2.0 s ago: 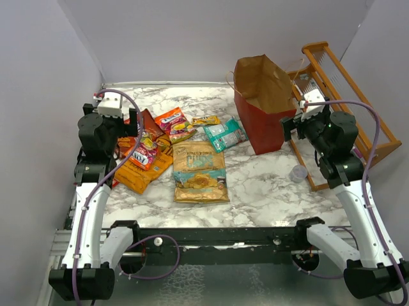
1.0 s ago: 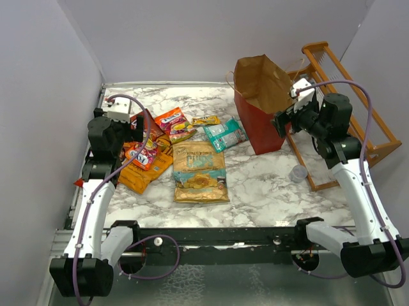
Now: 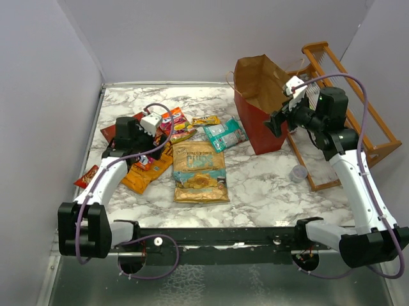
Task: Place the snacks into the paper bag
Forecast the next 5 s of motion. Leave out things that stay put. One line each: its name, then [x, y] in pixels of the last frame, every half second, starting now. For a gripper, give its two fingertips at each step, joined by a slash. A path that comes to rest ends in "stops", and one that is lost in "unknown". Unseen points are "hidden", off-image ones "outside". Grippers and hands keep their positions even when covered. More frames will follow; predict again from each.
gold and teal kettle chips bag: [200, 172] [200, 172] [200, 172] [202, 174] [203, 174] [204, 174] [203, 174] [204, 178] [205, 180] [206, 171] [229, 145]
robot's left gripper: [146, 138]/[164, 148] [171, 147]/[183, 155] [173, 149]/[185, 155] [178, 151]/[183, 153] [184, 152]/[184, 152] [184, 149]/[184, 149] [188, 153]/[188, 153] [193, 158]/[193, 159] [193, 159]/[193, 159] [183, 144]/[185, 151] [153, 114]/[164, 127]
robot's right gripper: [264, 121]/[283, 104] [263, 124]/[281, 106] [263, 128]/[280, 111] [263, 131]/[280, 114] [262, 132]/[280, 115] [258, 138]/[272, 118] [232, 153]/[234, 127] [217, 162]/[215, 139] [216, 159]/[215, 154] [219, 158]/[218, 157] [226, 143]/[226, 142]

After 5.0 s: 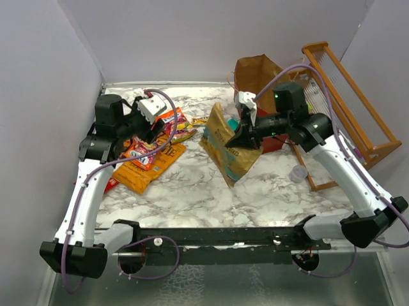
gold and teal kettle chips bag: [229, 145] [249, 120] [269, 94] [285, 71] [287, 63] [282, 62] [279, 64] [273, 70] [277, 69] [278, 66] [275, 59]
robot's left gripper: [153, 114]/[165, 127] [147, 113]/[164, 127] [149, 113]/[166, 127] [151, 116]/[168, 131] [151, 115]/[169, 130] [152, 116]/[169, 132] [153, 117]/[170, 133] stops
robot's right gripper: [226, 144]/[226, 143] [250, 100]/[251, 99] [275, 65]/[276, 64] [280, 47]/[281, 46] [281, 37]/[282, 36] [272, 41]/[273, 40] [268, 44]/[269, 43] [262, 50]/[263, 48] [264, 51]/[265, 50] [271, 43]/[272, 42] [267, 37]/[268, 36]

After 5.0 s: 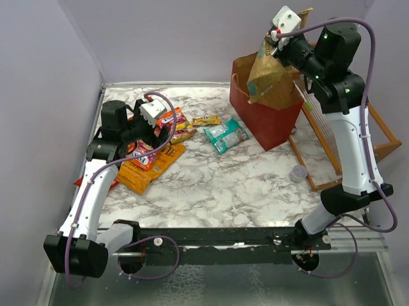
gold and teal kettle chips bag: [275, 59] [272, 52] [266, 70] [266, 77] [266, 84] [268, 90] [273, 90] [276, 89] stops
robot's left gripper: [156, 118]/[172, 135] [157, 120]/[172, 137] [157, 121]/[172, 138] [157, 122]/[172, 138] [157, 123]/[172, 139] [158, 123]/[173, 140] [158, 124]/[173, 140] [158, 124]/[173, 141] [157, 128]/[172, 145] [151, 130]/[167, 145] [148, 142]/[162, 155]
robot's right gripper: [267, 37]/[268, 36] [262, 32]/[263, 31] [252, 51]/[253, 50] [250, 60]/[251, 59] [251, 83]/[251, 82] [269, 86]/[270, 85] [280, 93]/[281, 91] [285, 93]/[289, 89] [284, 91]/[295, 82] [286, 84]/[302, 72] [264, 103]/[278, 88]

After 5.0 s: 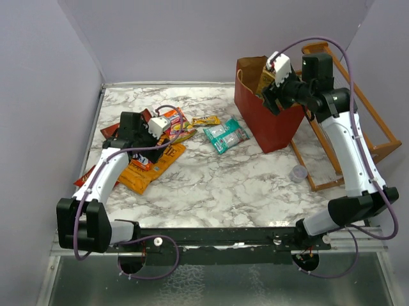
red Doritos bag: [132, 133] [132, 133] [132, 133] [132, 133] [132, 133] [132, 133] [130, 121] [151, 111] [183, 106] [189, 110] [188, 109]
robot's left gripper: [147, 142]/[162, 155] [146, 139]/[160, 151] [140, 114]/[155, 122] [134, 110]/[148, 114] [142, 116]/[151, 118] [145, 118]/[149, 119] [140, 100]/[143, 102] [152, 87]/[156, 88] [194, 80]/[198, 82] [201, 87]/[204, 88] [202, 88]/[205, 90]
robot's right gripper: [263, 104]/[277, 89] [257, 130]/[266, 114] [257, 131]/[265, 115] [255, 132]/[263, 117] [255, 132]/[262, 117] [254, 133]/[262, 118] [252, 131]/[259, 118] [231, 126]/[235, 111] [213, 112]/[221, 98] [213, 113]/[219, 105] [215, 110]/[216, 109]

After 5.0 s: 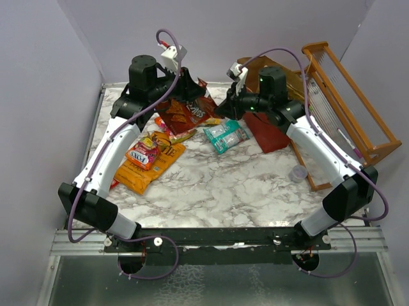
red Doritos bag: [188, 109] [207, 113] [243, 99] [284, 80] [289, 60] [285, 65] [280, 76] [278, 87] [279, 95] [279, 104] [278, 106]
robot's left gripper: [202, 88]/[205, 90] [203, 91]/[209, 95] [193, 90]/[206, 104] [185, 89]/[200, 105] [183, 93]/[198, 109] [181, 93]/[196, 109] [181, 94]/[197, 110] [181, 101]/[196, 117] [181, 105]/[195, 121] [174, 111]/[189, 125] [168, 111]/[185, 126]
robot's right gripper: [215, 110]/[216, 109] [232, 102]/[233, 101] [270, 84]/[270, 83] [314, 50]/[315, 49] [318, 36]/[319, 36] [310, 50]/[311, 49] [303, 61]/[304, 61] [298, 82]/[299, 82] [297, 97]/[298, 97] [298, 94]/[301, 95] [293, 91]/[302, 92]

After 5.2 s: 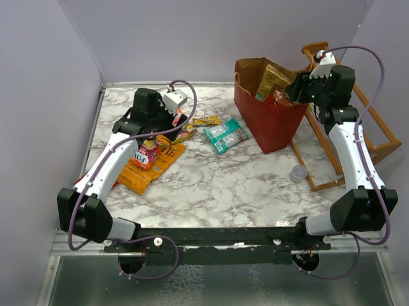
large orange snack bag: [149, 163] [149, 163] [149, 163] [149, 163] [151, 163] [154, 163] [160, 166] [166, 171] stops
orange and pink Fox's candy packet: [143, 152] [143, 152] [144, 152] [145, 152] [149, 153] [153, 153] [160, 155] [168, 157] stops
robot's left gripper: [164, 117]/[181, 130] [154, 140]/[168, 151] [170, 155]/[179, 167] [170, 154]/[177, 164] [174, 160]/[175, 160] [176, 157]/[176, 157] [186, 155]/[188, 158] [194, 160]/[200, 172] [192, 161]/[197, 170] [194, 165]/[195, 165] [197, 153]/[197, 154]
robot's right gripper: [287, 88]/[298, 86] [279, 99]/[292, 91] [279, 112]/[292, 101] [280, 124]/[292, 114] [281, 125]/[293, 114] [279, 123]/[289, 114] [276, 127]/[284, 118] [276, 130]/[284, 122] [276, 132]/[284, 123] [274, 127]/[281, 119] [244, 140]/[247, 129]

